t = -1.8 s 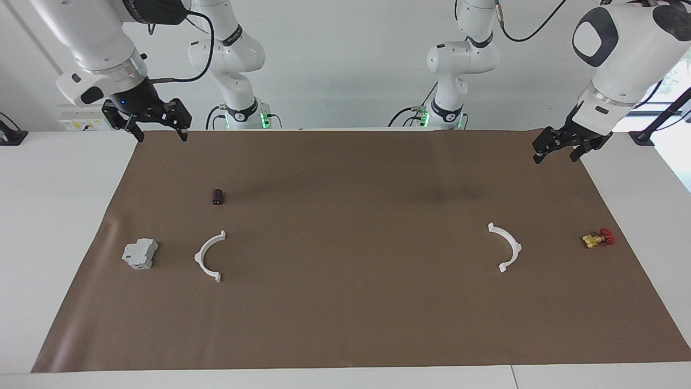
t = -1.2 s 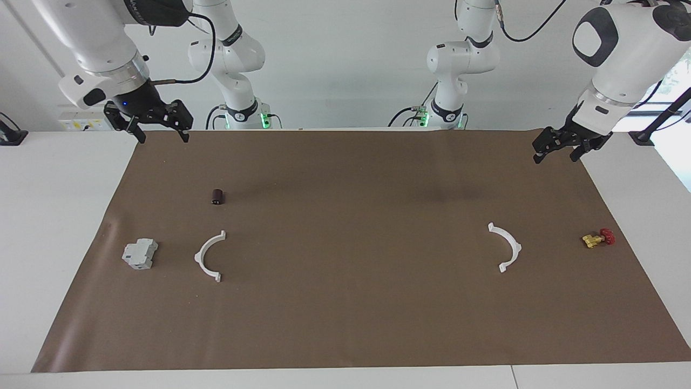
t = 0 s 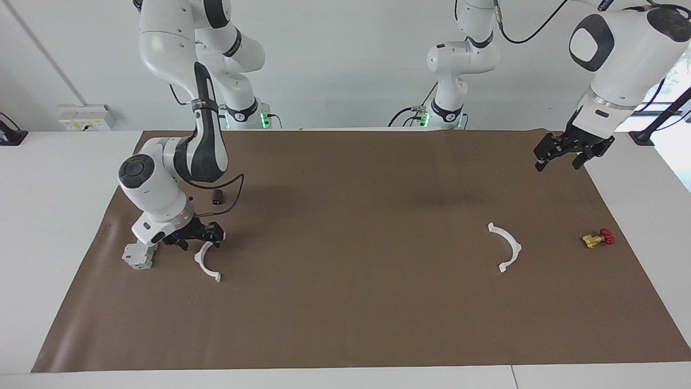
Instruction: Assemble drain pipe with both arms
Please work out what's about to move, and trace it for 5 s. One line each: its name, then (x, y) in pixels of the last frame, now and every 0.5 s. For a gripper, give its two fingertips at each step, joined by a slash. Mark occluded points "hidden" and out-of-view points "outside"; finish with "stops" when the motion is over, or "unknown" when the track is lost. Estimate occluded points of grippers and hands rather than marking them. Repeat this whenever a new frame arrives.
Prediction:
white half-ring pipe clamp: (208, 256) (208, 256) (208, 256) (209, 255) (258, 246) (339, 233) (363, 232) stops
white half-ring pipe clamp: (506, 247) (506, 247) (506, 247) (506, 247) (505, 249) (506, 252) (497, 250) (467, 245) (424, 242) (392, 241) (386, 238)
robot's left gripper: (542, 167)/(576, 165) (519, 208)/(552, 207) (507, 234)/(537, 233) (500, 246)/(529, 244) (507, 249)/(523, 248) (517, 252)/(523, 251) (519, 245)/(526, 245) (477, 244)/(484, 243) (421, 243)/(428, 242) (398, 241)/(405, 240) (394, 237)/(400, 236)
robot's right gripper: (187, 247)/(217, 245) (189, 255)/(213, 252) (192, 258)/(210, 256) (197, 260)/(204, 259) (233, 250)/(240, 249) (342, 235)/(349, 234) (348, 237)/(354, 237) (343, 238)/(364, 236) (263, 225)/(299, 227) (185, 155)/(224, 159) (171, 152)/(209, 154)

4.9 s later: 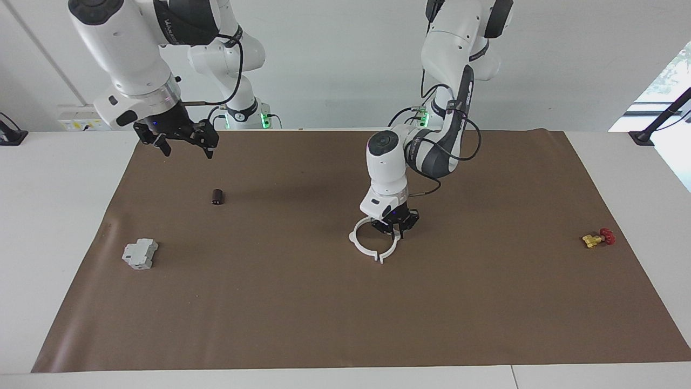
robot's left gripper: (394, 238)/(400, 237) (392, 234)/(399, 233) (391, 234)/(398, 233) (391, 234)/(398, 234) (391, 236)/(397, 235) (392, 239)/(398, 239) (392, 240)/(399, 240) (392, 240)/(398, 240) (391, 240)/(398, 240) (387, 238)/(403, 238) (402, 238)/(433, 236)
robot's right gripper: (171, 152)/(209, 154) (171, 152)/(208, 154) (161, 158)/(198, 159) stops

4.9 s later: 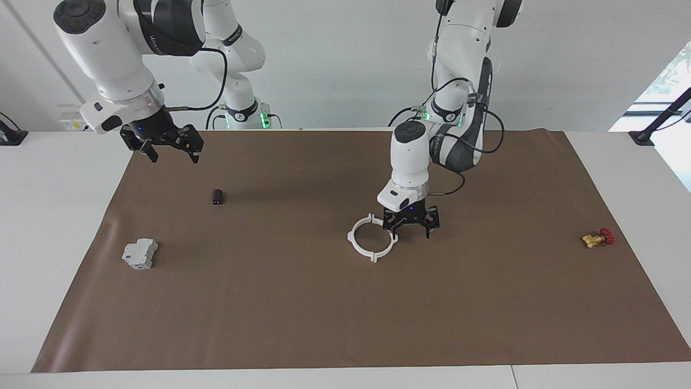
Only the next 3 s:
robot's left gripper: (394, 238)/(424, 237) (436, 226)/(468, 226) (497, 205)/(529, 203) (533, 174)/(566, 171) (543, 159)/(578, 156) stops

